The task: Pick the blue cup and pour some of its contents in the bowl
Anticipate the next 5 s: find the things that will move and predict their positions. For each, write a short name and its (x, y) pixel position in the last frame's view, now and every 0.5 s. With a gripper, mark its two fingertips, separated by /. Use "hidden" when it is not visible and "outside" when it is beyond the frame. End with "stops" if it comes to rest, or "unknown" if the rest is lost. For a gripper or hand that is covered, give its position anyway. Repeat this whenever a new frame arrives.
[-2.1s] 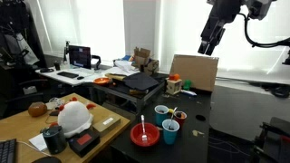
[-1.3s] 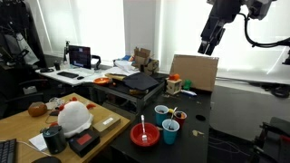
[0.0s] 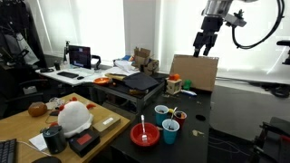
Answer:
gripper: (204, 55)/(196, 57) (189, 61)/(179, 63) (175, 63)/(165, 65) (175, 70)/(165, 72) (175, 77)/(165, 79) (175, 80)/(166, 81) (176, 83)/(167, 85) (179, 84)/(170, 85) (188, 87)/(178, 87) (196, 93)/(185, 90) (199, 96)/(188, 91)

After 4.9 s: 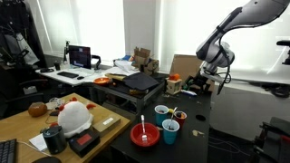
gripper: (198, 95)/(187, 91) (199, 97)/(188, 92) (200, 98)/(188, 94) (200, 98)/(189, 94) (200, 98)/(189, 94) (200, 98)/(189, 94) (197, 103)/(186, 98) (196, 107)/(185, 100) (193, 116)/(183, 108) (194, 119)/(184, 111) (192, 125)/(183, 116)

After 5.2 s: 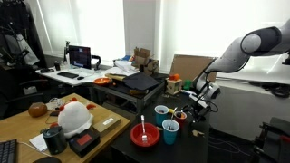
gripper: (190, 124)/(182, 116) (190, 124)/(181, 115) (190, 125)/(181, 116) (190, 126)/(180, 117) (189, 127)/(179, 119) (187, 128)/(177, 120) (186, 129)/(176, 121) (184, 130)/(174, 122) (180, 129)/(175, 125) (179, 128)/(175, 125) (178, 126)/(175, 123)

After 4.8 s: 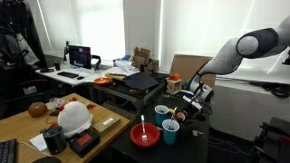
red plastic cup: (179, 121) (179, 119) (182, 116) (184, 114) (185, 107) (186, 103) (187, 101) (185, 97) (182, 93) (178, 94) (173, 95)
gripper: (178, 127)/(175, 124) (179, 125)/(176, 122) (182, 123)/(179, 120) (185, 121)/(181, 118) (186, 113)/(182, 111) (187, 111)/(183, 108) (187, 109)/(183, 107) (186, 104)/(182, 102) (182, 101)/(178, 98) (178, 103)/(174, 100) (174, 103)/(169, 101)

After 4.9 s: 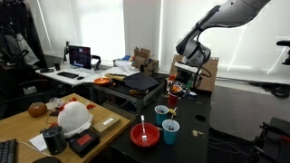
red plastic cup: (174, 95) (169, 96) (164, 101) (157, 107) (151, 112) (147, 112) (146, 111) (146, 110) (146, 109) (147, 111) (148, 113)
gripper: (175, 103)/(170, 101) (170, 104)/(165, 102) (165, 110)/(159, 108) (159, 115)/(154, 113) (154, 120)/(149, 119) (150, 120)/(145, 119) (146, 115)/(142, 114) (147, 113)/(142, 112) (149, 115)/(144, 113) (151, 118)/(146, 117) (151, 120)/(147, 119)

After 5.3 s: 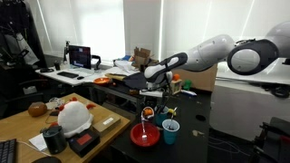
red plastic cup: (148, 114) (148, 113) (148, 113) (147, 114) (147, 114) (147, 114) (149, 114) (150, 115) (151, 116) (151, 118) (151, 119)

